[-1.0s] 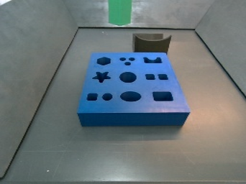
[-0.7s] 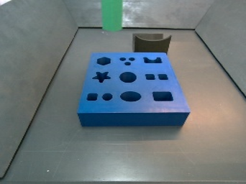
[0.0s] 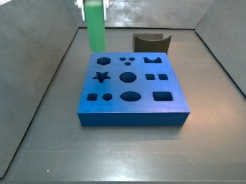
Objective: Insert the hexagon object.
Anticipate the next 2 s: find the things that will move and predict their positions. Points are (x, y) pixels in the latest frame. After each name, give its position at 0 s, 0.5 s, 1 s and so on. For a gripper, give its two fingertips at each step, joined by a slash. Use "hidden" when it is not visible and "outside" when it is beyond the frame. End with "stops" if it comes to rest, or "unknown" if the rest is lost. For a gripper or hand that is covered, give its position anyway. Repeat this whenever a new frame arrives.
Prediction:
green hexagonal peg: (96, 27) (98, 36) (101, 42) (105, 47) (105, 57)
gripper: (103, 21)/(87, 21) (104, 30)/(88, 30) (108, 36)/(94, 36) (113, 42)/(99, 42) (112, 54)/(99, 53)

